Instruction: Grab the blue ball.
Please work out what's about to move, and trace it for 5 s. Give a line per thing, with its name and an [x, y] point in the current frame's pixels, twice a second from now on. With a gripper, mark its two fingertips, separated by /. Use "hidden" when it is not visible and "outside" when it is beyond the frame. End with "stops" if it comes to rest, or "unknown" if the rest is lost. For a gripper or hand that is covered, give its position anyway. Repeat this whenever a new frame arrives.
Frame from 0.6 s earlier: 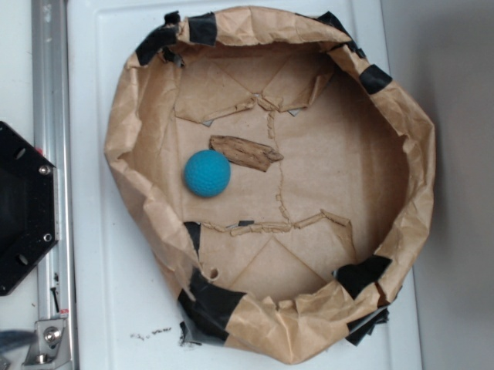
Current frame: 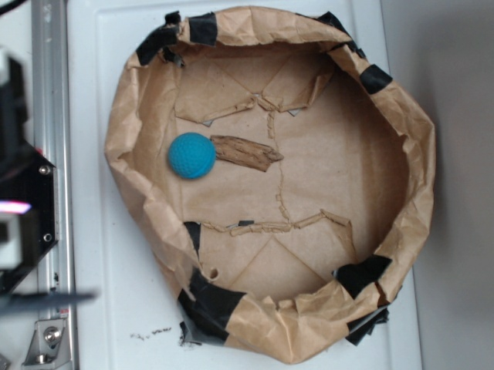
blue ball: [191, 156] [191, 156] [190, 157] [187, 158] [194, 173] [203, 168] [196, 165] [185, 161] stops
brown piece of wood: [245, 153] [245, 153] [245, 153] [244, 155] [249, 162] [246, 162] [238, 157] [230, 149] [241, 151] stops
robot's right gripper: [16, 113]/[23, 230] [151, 32]/[161, 130] [236, 86]/[224, 157] [244, 111]/[208, 166] [246, 134]/[227, 192] [247, 132]/[239, 167] [240, 130]/[231, 165] [234, 117]/[221, 172] [217, 101]/[214, 168] [182, 125]/[190, 185] [186, 123]/[191, 165]

